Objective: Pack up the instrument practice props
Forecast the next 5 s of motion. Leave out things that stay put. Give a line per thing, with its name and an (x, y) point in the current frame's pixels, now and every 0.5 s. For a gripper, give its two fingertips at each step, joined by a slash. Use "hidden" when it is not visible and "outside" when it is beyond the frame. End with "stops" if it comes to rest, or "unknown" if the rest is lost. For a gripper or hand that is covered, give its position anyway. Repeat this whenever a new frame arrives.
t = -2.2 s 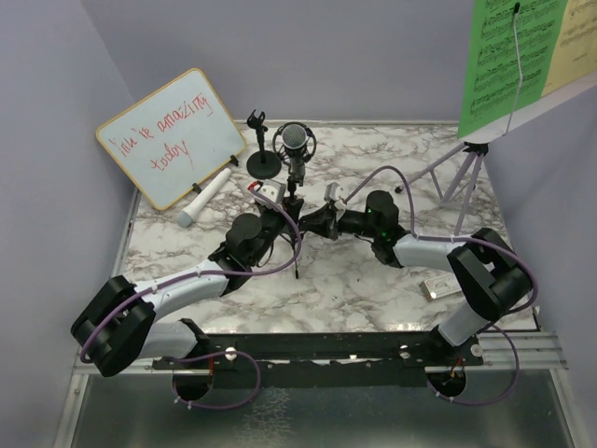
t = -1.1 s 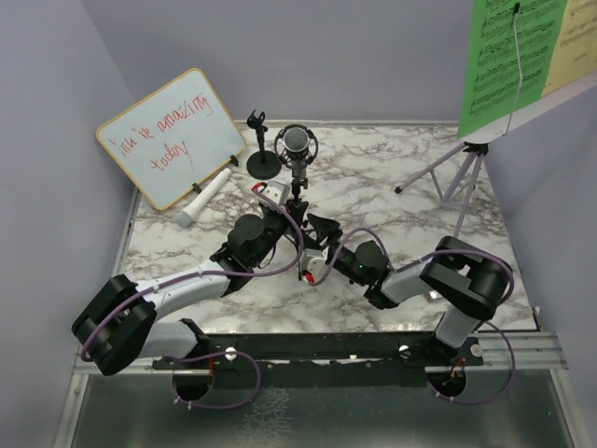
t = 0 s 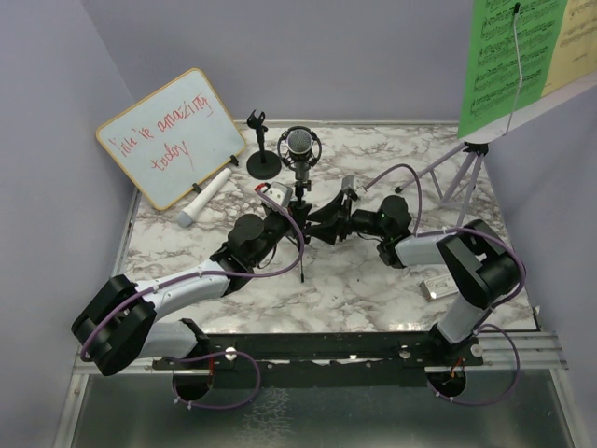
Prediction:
black microphone with silver head: (301, 157) (301, 157) (301, 157) (299, 155) (297, 153) (298, 156) (305, 159) (312, 163) stops
robot's left gripper: (308, 203)/(311, 205) (309, 203)/(312, 205) (309, 204)/(313, 205) (306, 201)/(310, 203) (304, 200)/(308, 202) (308, 202)/(311, 204) (308, 207)/(311, 209) (311, 210)/(313, 212) (308, 214)/(314, 219) (282, 221)/(300, 233) (261, 222)/(285, 231)
robot's right gripper: (305, 229)/(307, 217) (304, 232)/(306, 224) (306, 231)/(307, 224) (302, 226)/(303, 218) (303, 219)/(305, 213) (309, 227)/(319, 209) (307, 228)/(319, 207) (298, 212)/(309, 195) (298, 204)/(298, 203) stops

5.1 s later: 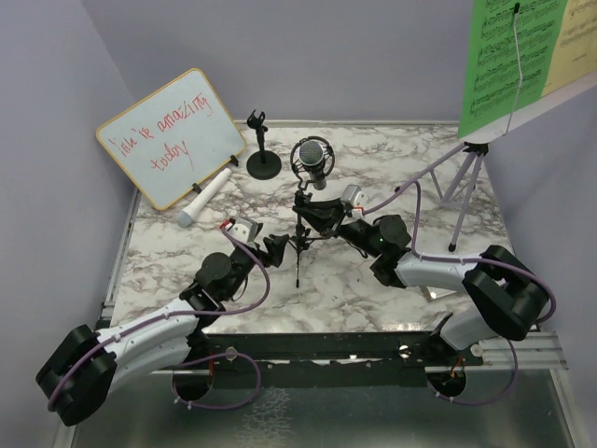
black microphone with silver head: (314, 164) (313, 165) (313, 166) (312, 166) (309, 164) (303, 161) (299, 159) (303, 161) (308, 164) stops
robot's left gripper: (265, 224)/(288, 234) (293, 206)/(308, 217) (305, 215)/(306, 215) (305, 215)/(306, 215) (304, 215)/(304, 215) (300, 212)/(301, 212) (295, 209)/(295, 209) (301, 213)/(301, 213) (302, 214)/(302, 215) stops
robot's right gripper: (296, 205)/(296, 204) (295, 205)/(296, 204) (297, 215)/(306, 204) (304, 232)/(313, 223) (303, 233)/(307, 229) (300, 231)/(302, 225) (295, 226)/(296, 221) (298, 234)/(306, 214) (311, 239)/(315, 221) (308, 232)/(311, 217) (302, 214)/(305, 199)

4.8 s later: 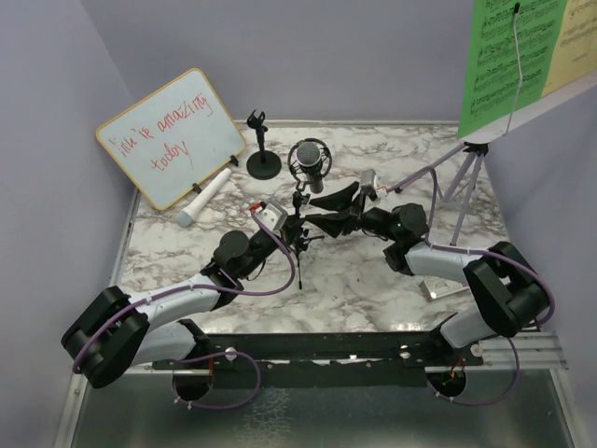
black microphone with silver head: (311, 166) (311, 168) (312, 171) (312, 177) (312, 185) (308, 192) (304, 193) (303, 193) (303, 193) (304, 191) (305, 184)
black tripod mic stand with shock mount: (301, 212) (302, 213) (302, 215) (303, 219) (304, 224) (304, 227) stops
robot's left gripper: (304, 217)/(305, 217) (306, 218)/(306, 218) (300, 216)/(308, 223) (277, 204)/(299, 220) (275, 204)/(298, 218) (278, 193)/(302, 205) (278, 184)/(306, 193) (246, 209)/(277, 213) (246, 211)/(278, 215) (252, 204)/(285, 211) (264, 192)/(297, 205)
robot's right gripper: (306, 216)/(309, 202) (297, 210)/(299, 200) (296, 209)/(296, 208) (297, 224)/(297, 223) (296, 227)/(299, 215) (310, 230)/(321, 210) (318, 210)/(335, 186) (299, 198)/(315, 172) (293, 195)/(306, 170) (295, 190)/(303, 173) (299, 181)/(306, 162)

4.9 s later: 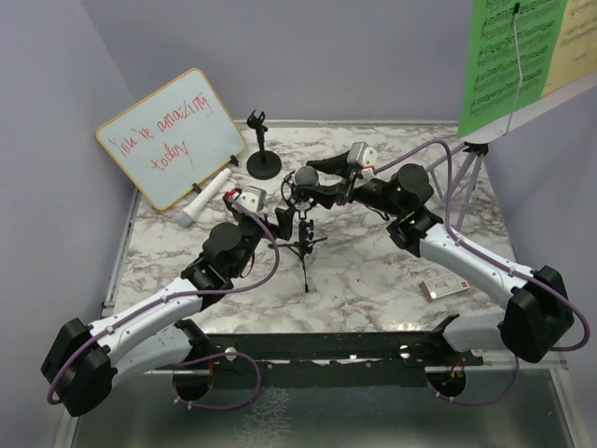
black microphone with silver head: (304, 186) (308, 181) (311, 176) (310, 179) (306, 182) (266, 188) (218, 200) (211, 216) (206, 212) stops
robot's left gripper: (261, 196)/(294, 206) (274, 179)/(307, 198) (298, 158)/(326, 190) (311, 161)/(330, 190) (313, 167)/(322, 181) (250, 147)/(264, 151) (199, 191)/(207, 183) (190, 216)/(191, 207) (188, 218)/(186, 209) (190, 220)/(185, 207) (192, 217)/(183, 198)
robot's right gripper: (298, 184)/(306, 165) (307, 172)/(314, 150) (313, 172)/(320, 149) (313, 175)/(318, 153) (312, 177)/(317, 154) (320, 185)/(334, 145) (334, 214)/(355, 184) (340, 224)/(360, 193) stops

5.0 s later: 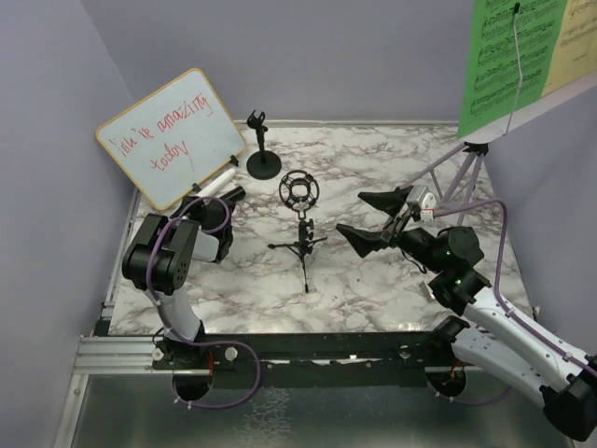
black tripod mic stand with shock mount: (301, 228) (301, 228) (301, 228) (301, 228) (301, 228) (301, 228) (301, 228) (301, 228) (297, 216) (261, 181) (253, 171)
robot's left gripper: (192, 217)/(183, 197) (194, 218)/(183, 196) (198, 225)/(187, 202) (195, 231)/(188, 206) (196, 215)/(209, 192) (241, 211)/(266, 214) (279, 215)/(301, 234) (300, 229)/(311, 243) (299, 220)/(303, 224) (263, 185)/(268, 188) (252, 172)/(257, 175)
robot's right gripper: (338, 223)/(359, 193) (337, 225)/(358, 194) (336, 228)/(355, 197) (333, 230)/(352, 199) (329, 230)/(347, 201) (329, 237)/(348, 209) (334, 233)/(354, 206) stops

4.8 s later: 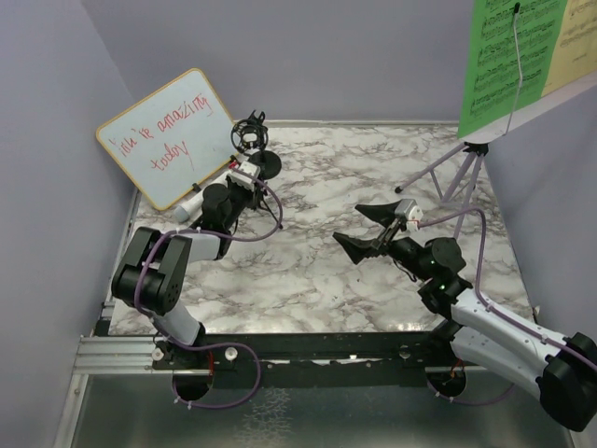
black tripod mic stand with shock mount: (255, 174) (250, 168) (246, 167) (241, 166) stops
robot's left gripper: (256, 176)/(261, 178) (250, 170)/(255, 172) (237, 167)/(253, 173) (226, 167)/(246, 171) (223, 170)/(242, 172) (217, 177)/(244, 177) (196, 174)/(228, 167) (193, 180)/(230, 182) (208, 187)/(244, 194) stops
robot's right gripper: (335, 232)/(355, 205) (336, 232)/(357, 205) (336, 232)/(357, 205) (336, 232)/(357, 206) (336, 232)/(357, 206) (336, 231)/(359, 206) (345, 208)/(375, 194) (393, 178)/(426, 177) (454, 152)/(489, 161) (470, 127)/(502, 130) (473, 120)/(481, 119)

